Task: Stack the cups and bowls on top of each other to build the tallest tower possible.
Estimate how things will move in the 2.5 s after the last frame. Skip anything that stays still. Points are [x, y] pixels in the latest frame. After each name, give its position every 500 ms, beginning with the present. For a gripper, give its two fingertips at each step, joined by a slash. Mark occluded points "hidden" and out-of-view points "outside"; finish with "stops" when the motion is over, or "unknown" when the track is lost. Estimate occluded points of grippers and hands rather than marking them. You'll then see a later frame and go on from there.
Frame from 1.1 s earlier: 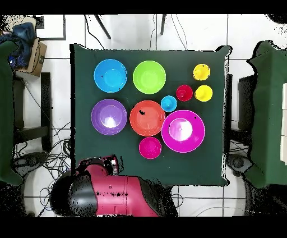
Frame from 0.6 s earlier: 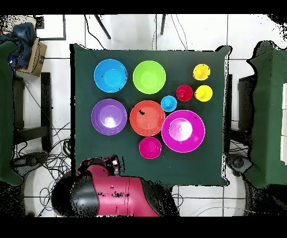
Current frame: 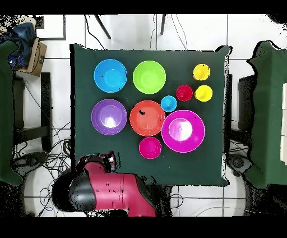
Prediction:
gripper: [101, 152]/[111, 151] [99, 142]/[108, 141] [104, 147]/[112, 145] [113, 150]/[120, 148] [119, 145]/[127, 143] [128, 138]/[136, 137]

